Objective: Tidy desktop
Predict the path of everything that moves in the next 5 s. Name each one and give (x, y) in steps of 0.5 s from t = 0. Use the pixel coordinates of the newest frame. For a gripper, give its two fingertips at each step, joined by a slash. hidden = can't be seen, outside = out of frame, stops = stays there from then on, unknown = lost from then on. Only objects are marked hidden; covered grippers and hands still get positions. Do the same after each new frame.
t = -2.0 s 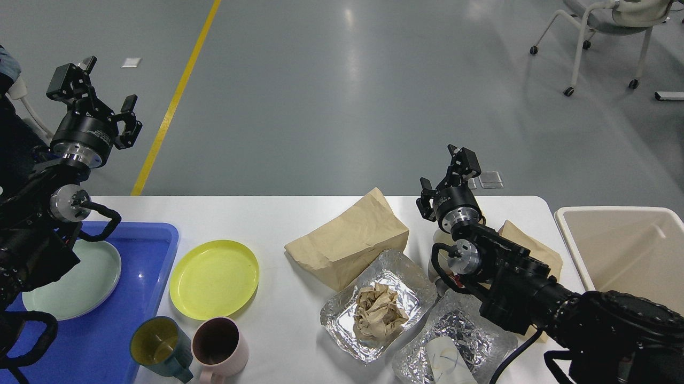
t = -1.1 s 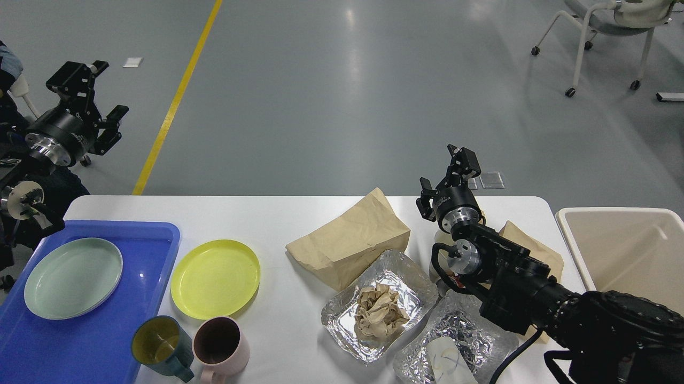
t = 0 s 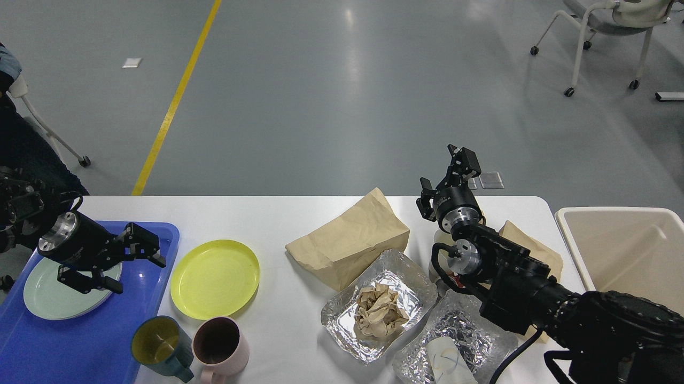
dark teal mug: (161, 348) (161, 348) (161, 348) (161, 348) (161, 348) (164, 347) (168, 347) (163, 335) (117, 301) (64, 316) (19, 349)
robot's left gripper: (161, 271)/(119, 292) (149, 292)/(100, 307) (122, 318)/(68, 325) (153, 336)/(103, 340) (156, 348)/(119, 351) (147, 355)/(133, 356) (142, 355)/(142, 355) (146, 336)/(146, 336) (108, 295)/(108, 295) (20, 324)/(20, 324) outside

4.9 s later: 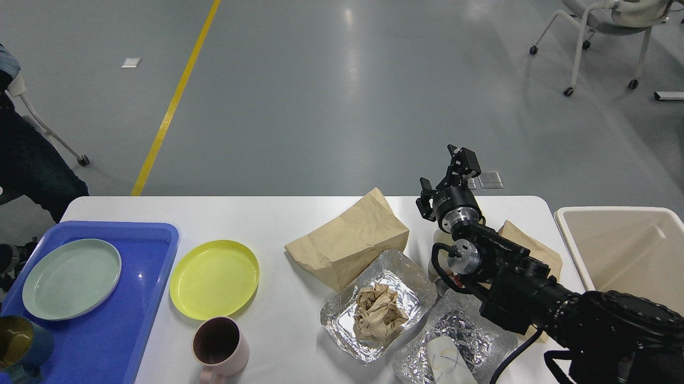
dark teal mug: (20, 347) (12, 357) (5, 359) stops
robot's left gripper: outside outside outside outside outside (31, 266)/outside (150, 296)/(104, 293) (169, 315)/(124, 310) (200, 336)/(156, 328) (209, 338)/(175, 332) (201, 347)/(187, 345)

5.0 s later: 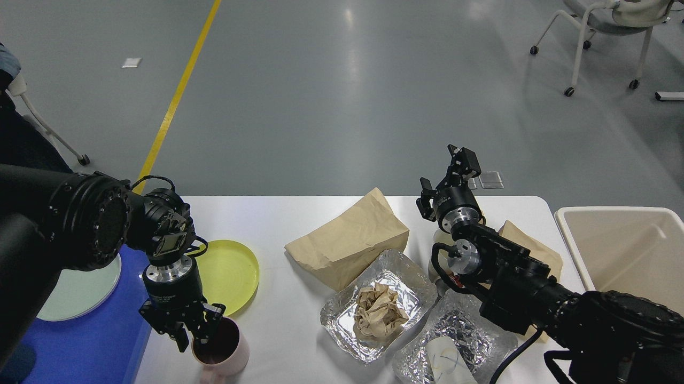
pink mug: (220, 348) (219, 354) (188, 329) (156, 304) (127, 296) (92, 328) (85, 346) stops
robot's left gripper: (200, 348)/(187, 346) (193, 348)/(193, 348) (197, 302)/(197, 302) (160, 266)/(160, 266) (81, 304)/(81, 304) (51, 339)/(50, 339) (51, 354)/(50, 354) (67, 350)/(40, 359) (72, 336)/(21, 351) (119, 285)/(70, 296) (194, 268)/(154, 270)

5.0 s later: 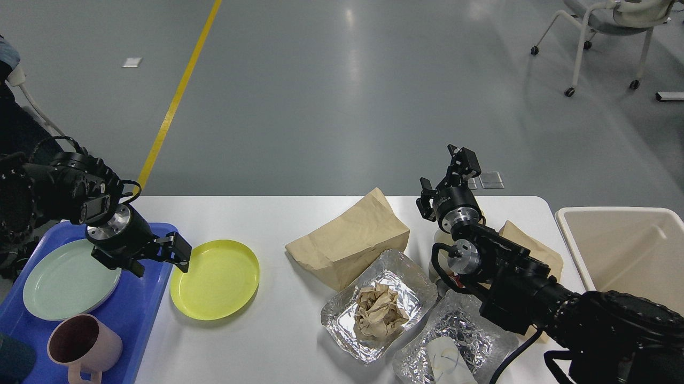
yellow plate: (215, 279) (215, 279) (215, 279) (215, 279) (215, 279) (215, 279) (214, 280) (211, 287) (223, 244) (196, 224) (115, 253)
robot's left gripper: (198, 269)/(158, 270) (214, 290)/(174, 291) (230, 291)/(191, 287) (269, 279)/(234, 270) (262, 287)/(233, 278) (256, 292)/(236, 286) (249, 294)/(242, 292) (249, 293)/(249, 293) (260, 250)/(260, 250) (245, 215)/(245, 215) (159, 246)/(159, 246)

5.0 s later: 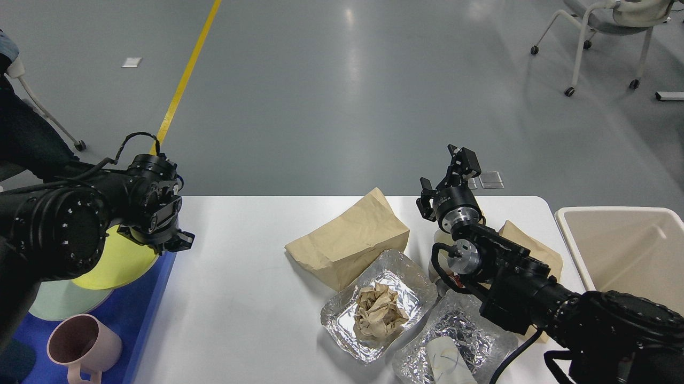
yellow plate: (112, 254) (69, 270) (58, 273) (63, 275) (69, 277) stops
robot's left gripper: (157, 247)/(157, 247) (116, 262)/(116, 262) (107, 264)/(107, 264) (95, 266)/(95, 266) (108, 264)/(104, 264) (126, 264)/(95, 261) (85, 149)/(39, 166) (70, 84)/(52, 121) (135, 69)/(140, 106) (161, 77)/(169, 107) (173, 87)/(180, 117)

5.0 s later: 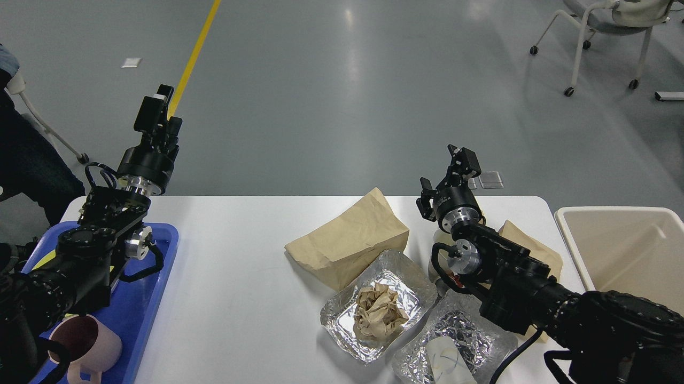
robot's left gripper: (175, 88)/(183, 117) (181, 96)/(191, 124) (157, 96)/(175, 125) stops
robot's right gripper: (452, 146)/(428, 177) (452, 146)/(428, 177) (452, 146)/(428, 177) (452, 146)/(428, 177) (452, 146)/(428, 177) (452, 146)/(428, 177) (452, 146)/(428, 177) (461, 126)/(436, 156) (478, 102)/(451, 134) (522, 43)/(488, 79) (471, 50)/(456, 91)

